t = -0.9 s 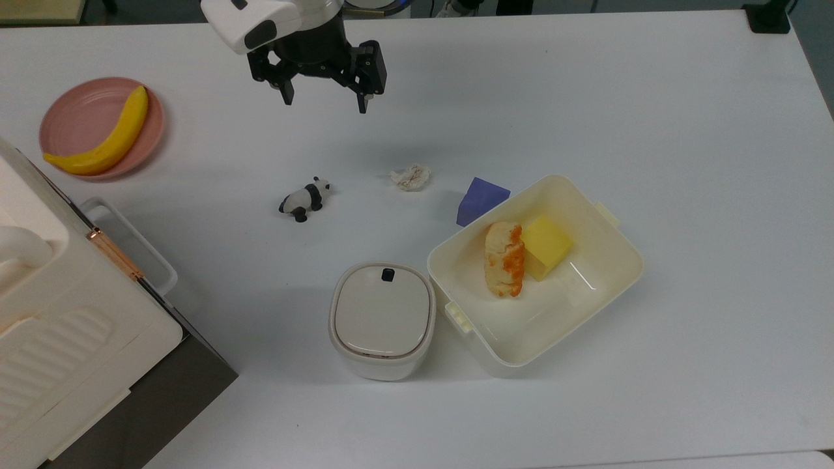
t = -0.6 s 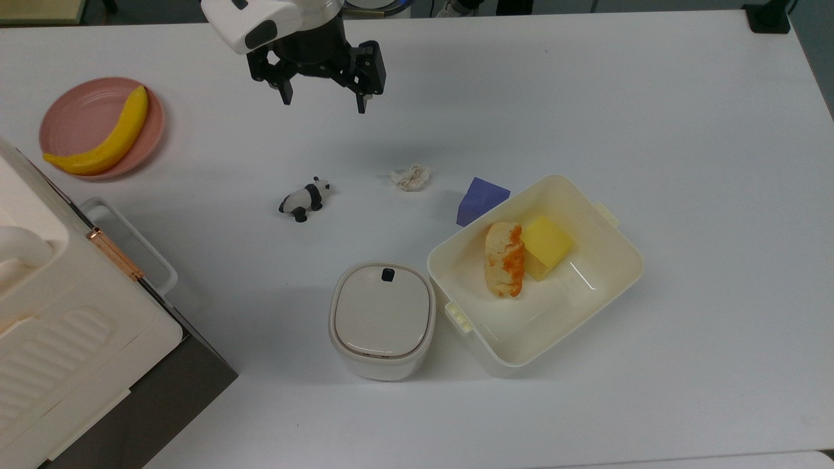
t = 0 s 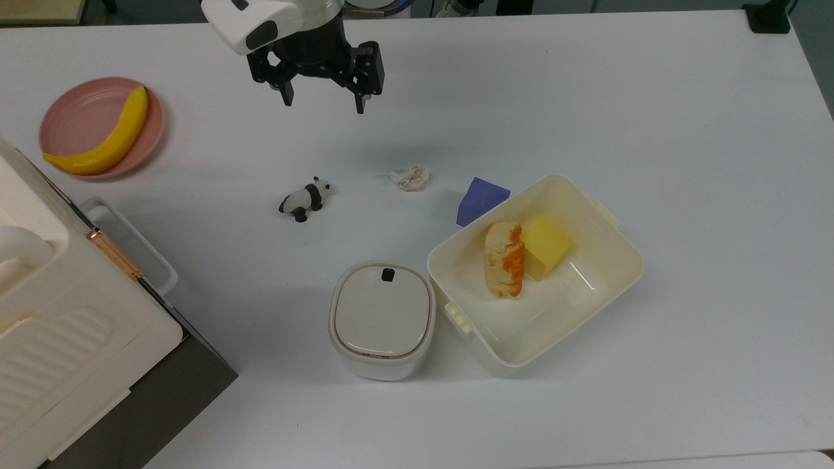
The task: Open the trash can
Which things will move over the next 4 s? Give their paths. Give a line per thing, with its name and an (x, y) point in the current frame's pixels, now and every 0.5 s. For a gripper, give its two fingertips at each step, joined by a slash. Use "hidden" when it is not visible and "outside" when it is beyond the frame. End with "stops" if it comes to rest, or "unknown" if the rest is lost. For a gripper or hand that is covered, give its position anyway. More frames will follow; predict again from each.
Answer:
gripper: (293, 102)/(358, 109) (314, 111)/(334, 111) (306, 176)/(316, 176) (348, 254)/(357, 255) (367, 273)/(376, 274) (367, 275)/(377, 277) (369, 278)/(381, 280) (383, 294)/(396, 296) (366, 235)/(387, 239)

